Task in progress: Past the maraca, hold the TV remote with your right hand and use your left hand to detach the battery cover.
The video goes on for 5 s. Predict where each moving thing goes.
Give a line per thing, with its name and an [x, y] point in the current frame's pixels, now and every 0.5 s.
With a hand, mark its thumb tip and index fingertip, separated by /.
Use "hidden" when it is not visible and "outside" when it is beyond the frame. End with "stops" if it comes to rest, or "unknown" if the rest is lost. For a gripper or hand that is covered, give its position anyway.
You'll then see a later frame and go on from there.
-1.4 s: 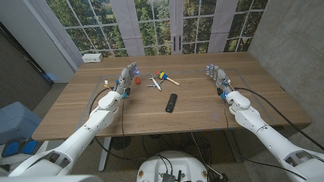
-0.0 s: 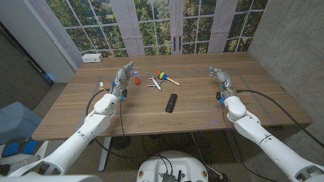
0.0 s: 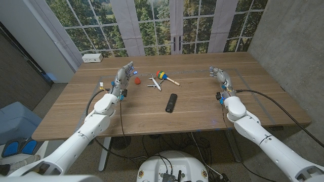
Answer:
right robot hand: [211, 74]/[211, 67] [208, 73]/[208, 68] [206, 72]/[206, 69] [204, 72]/[204, 70] [201, 75]/[201, 72] [196, 77]/[199, 74] [191, 79]/[196, 75] [186, 81]/[194, 77] [181, 85]/[191, 80] [178, 88]/[189, 83] [175, 91]/[187, 87]

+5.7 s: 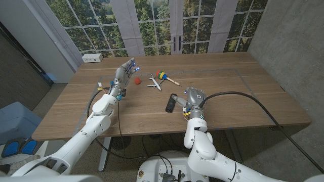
right robot hand: [173, 97]/[185, 92] [172, 100]/[184, 95] [170, 103]/[183, 98] [169, 104]/[182, 99] [168, 105]/[182, 98] [167, 106]/[182, 98] [166, 106]/[181, 98] [166, 106]/[179, 99] [167, 105]/[176, 100] [168, 105]/[175, 100] [171, 103]/[178, 98]

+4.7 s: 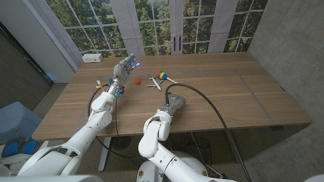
black TV remote: [171, 102] [176, 99] [178, 99] [179, 99] [179, 95] [179, 84] [180, 76] [179, 75] [177, 74] [175, 73] [173, 71]
black battery cover: [170, 97] [175, 94] [176, 94] [176, 94] [176, 90] [177, 78] [177, 70] [176, 69] [174, 68] [172, 66] [170, 65]
left robot hand: [126, 60]/[133, 54] [127, 59]/[134, 52] [128, 59]/[134, 52] [128, 58]/[135, 51] [129, 58]/[136, 51] [131, 58]/[138, 51] [136, 58]/[143, 52] [142, 60]/[148, 53] [145, 61]/[152, 54] [148, 62]/[155, 54] [152, 63]/[158, 56]
right robot hand: [168, 104]/[175, 100] [173, 102]/[180, 97] [175, 101]/[182, 96] [176, 101]/[183, 96] [175, 98]/[182, 92] [177, 89]/[184, 83] [178, 84]/[185, 78] [178, 82]/[185, 77] [177, 81]/[183, 75] [175, 80]/[182, 74] [174, 79]/[181, 73]

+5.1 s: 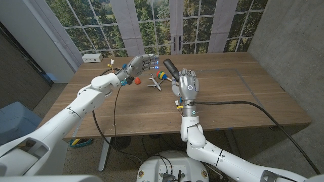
black TV remote: [173, 71] [172, 70] [171, 69] [169, 69] [168, 69] [168, 68] [171, 68] [172, 68] [172, 67] [170, 66] [166, 61]
black battery cover: [170, 65] [169, 64] [167, 63] [166, 63] [164, 63] [165, 62] [168, 62] [169, 61] [169, 61] [167, 59] [162, 54]
left robot hand: [152, 63]/[158, 57] [157, 64]/[163, 59] [161, 64]/[164, 60] [162, 64]/[163, 60] [162, 64]/[163, 61] [163, 63]/[164, 60] [166, 63]/[167, 60] [167, 62]/[169, 59] [167, 61]/[168, 58] [165, 59]/[166, 55] [160, 55]/[161, 51]

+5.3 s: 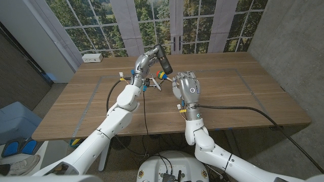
black TV remote: [164, 59] [161, 58] [158, 56] [161, 56] [163, 58] [166, 60] [169, 63] [172, 67] [174, 68] [175, 68] [176, 70]
black battery cover: [160, 52] [157, 50] [154, 49] [157, 49] [161, 51] [164, 53] [167, 56] [171, 58] [173, 59] stops
left robot hand: [157, 53]/[158, 49] [155, 51]/[155, 47] [152, 50]/[151, 46] [155, 50]/[154, 46] [158, 52]/[158, 47] [162, 54]/[161, 49] [165, 56]/[165, 52] [169, 59]/[169, 55] [171, 60]/[171, 56] stops
right robot hand: [174, 78]/[178, 75] [172, 77]/[178, 72] [170, 75]/[180, 68] [170, 74]/[180, 69] [168, 75]/[178, 71] [169, 76]/[177, 73] [171, 76]/[177, 75] [174, 76]/[178, 77] [175, 78]/[178, 79] [175, 79]/[179, 80] [177, 80]/[180, 80]

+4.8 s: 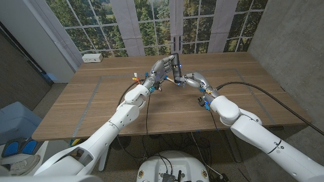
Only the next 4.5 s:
black TV remote: [176, 68] [175, 73] [174, 75] [176, 75] [180, 75] [185, 75] [190, 77] [194, 78] [195, 80] [195, 82]
black battery cover: [175, 60] [173, 56] [171, 52] [167, 49] [166, 50] [165, 55] [165, 62] [164, 68] [162, 73] [160, 78]
left robot hand: [173, 61]/[174, 56] [170, 56]/[171, 52] [168, 53]/[169, 48] [166, 50]/[166, 46] [164, 51]/[165, 47] [164, 55]/[166, 52] [164, 62]/[167, 60] [163, 67]/[166, 66] [162, 72]/[165, 71] [160, 76]/[164, 75]
right robot hand: [176, 79]/[180, 80] [177, 81]/[181, 81] [178, 82]/[181, 81] [179, 82]/[182, 81] [183, 81]/[186, 80] [187, 82]/[191, 81] [192, 83]/[196, 82] [195, 85]/[199, 84] [196, 87]/[200, 85] [196, 89]/[200, 87]

